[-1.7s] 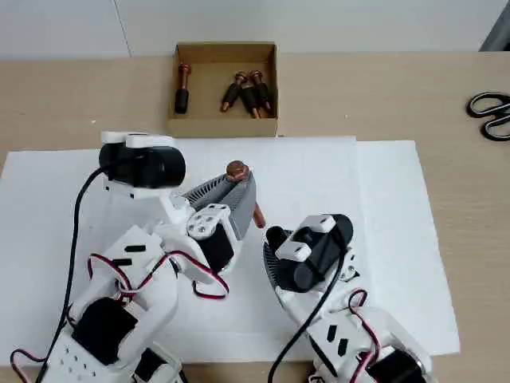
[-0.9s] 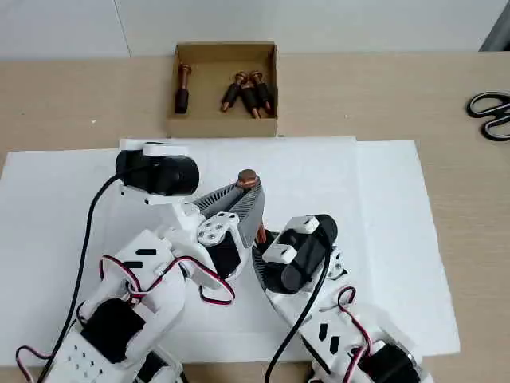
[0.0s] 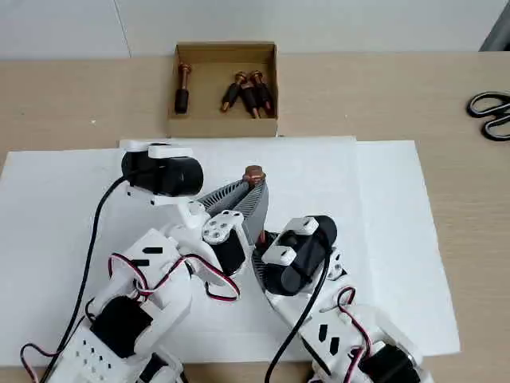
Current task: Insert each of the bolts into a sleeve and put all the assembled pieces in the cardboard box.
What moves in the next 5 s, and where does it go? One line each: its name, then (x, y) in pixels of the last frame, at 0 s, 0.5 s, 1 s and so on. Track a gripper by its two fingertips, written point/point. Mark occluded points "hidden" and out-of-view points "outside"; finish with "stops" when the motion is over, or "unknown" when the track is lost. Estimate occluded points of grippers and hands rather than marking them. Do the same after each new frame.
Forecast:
copper bolt: (257, 204) (257, 209) (257, 213) (249, 202) (246, 197) (248, 201) (261, 212) (258, 206) stops
left gripper: (249, 181)/(264, 181) (247, 188)/(263, 187) (246, 195)/(262, 194) (238, 183)/(255, 182) (234, 178)/(251, 177) (236, 182)/(252, 181) (251, 194)/(266, 195) (248, 184)/(264, 185) (249, 183)/(265, 184) stops

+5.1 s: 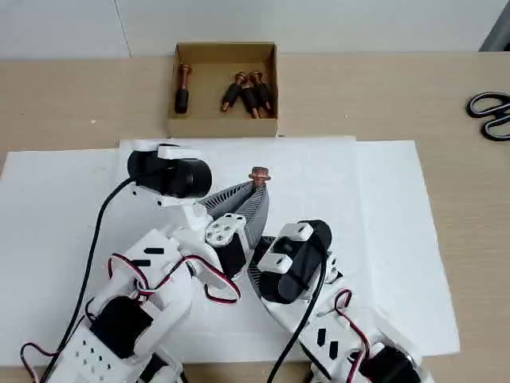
copper bolt: (258, 208) (251, 212) (240, 216) (208, 208) (177, 231) (170, 241) (162, 229) (168, 235) stops
black sleeve: (262, 251) (259, 248) (259, 248) (278, 238) (320, 220) (347, 215) (356, 215) stops
left gripper: (253, 183)/(265, 186) (242, 189)/(257, 191) (233, 193)/(246, 195) (199, 185)/(213, 185) (170, 206)/(185, 206) (166, 217)/(180, 219) (163, 207)/(175, 211) (168, 215)/(182, 219) (164, 215)/(184, 220) (165, 218)/(178, 222) (163, 228)/(175, 232)
right gripper: (249, 256)/(268, 238) (246, 255)/(266, 237) (247, 253)/(267, 237) (267, 241)/(287, 230) (308, 221)/(328, 216) (334, 213)/(355, 211) (343, 211)/(364, 211) stops

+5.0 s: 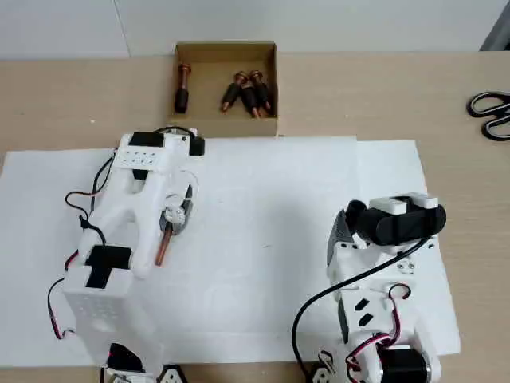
copper bolt: (167, 235) (168, 234) (163, 160) (144, 147) (121, 226) (138, 226) (171, 222) (206, 222) (223, 227) (229, 234) (233, 241)
black sleeve: (356, 215) (357, 213) (342, 221) (308, 243) (280, 261) (255, 273) (248, 269) (244, 261) (243, 257) stops
left gripper: (163, 228)/(175, 232) (163, 228)/(176, 231) (158, 150)/(171, 153) (137, 123)/(156, 125) (107, 209)/(126, 208) (122, 217)/(140, 214) (155, 213)/(174, 210) (189, 213)/(210, 210) (207, 217)/(227, 215) (213, 224)/(233, 224) (219, 229)/(238, 232)
right gripper: (343, 211)/(364, 211) (343, 209)/(365, 209) (328, 219)/(351, 218) (293, 245)/(316, 238) (266, 265)/(287, 255) (244, 280)/(262, 265) (237, 275)/(255, 261) (234, 267)/(252, 252) (234, 264)/(250, 248) stops

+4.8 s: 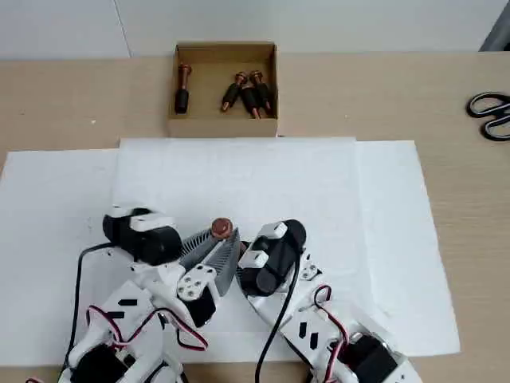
copper bolt: (232, 238) (234, 246) (235, 254) (238, 259) (249, 254) (273, 239) (292, 228) (305, 223) (319, 218) (306, 166) (292, 114)
black sleeve: (245, 255) (243, 259) (242, 262) (242, 264) (253, 259) (276, 244) (295, 234) (308, 229) (320, 224) (308, 173) (296, 121)
left gripper: (218, 228)/(237, 229) (221, 230)/(240, 236) (225, 231)/(244, 243) (220, 228)/(240, 242) (187, 212)/(213, 217) (172, 219)/(187, 223) (157, 224)/(166, 226) (142, 224)/(150, 225) (127, 225)/(134, 224) stops
right gripper: (236, 264)/(250, 245) (234, 266)/(249, 249) (232, 268)/(248, 252) (231, 269)/(249, 255) (240, 262)/(259, 249) (260, 241)/(280, 232) (278, 227)/(299, 220) (292, 223)/(312, 216) (305, 219)/(326, 212) (287, 168)/(311, 160) (269, 117)/(296, 107)

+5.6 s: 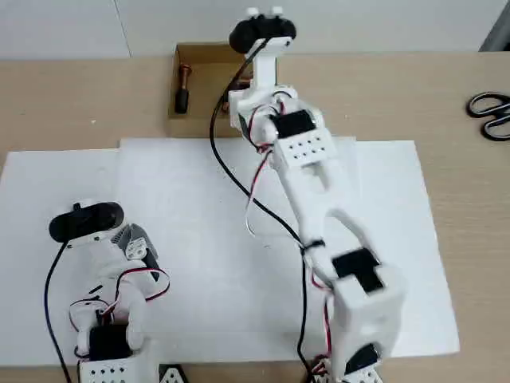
right gripper: (237, 99)/(255, 95) (234, 99)/(252, 95) (231, 99)/(248, 94) (230, 83)/(255, 73) (239, 57)/(274, 43) (250, 40)/(288, 33) (286, 42)/(312, 37) (324, 39)/(339, 37) (351, 23)/(363, 24) (383, 137)/(392, 140) (355, 241)/(363, 241)

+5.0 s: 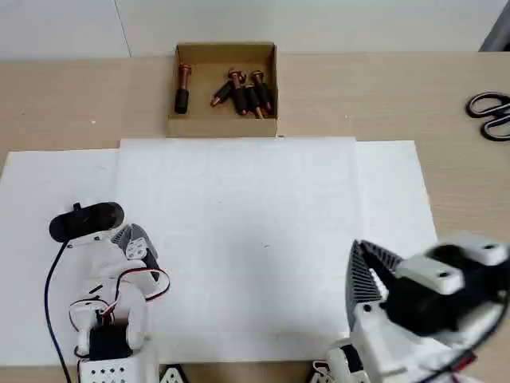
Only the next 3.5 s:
right gripper: (355, 241)/(363, 241) (349, 243)/(356, 243) (343, 239)/(350, 239) (338, 237)/(345, 236) stops

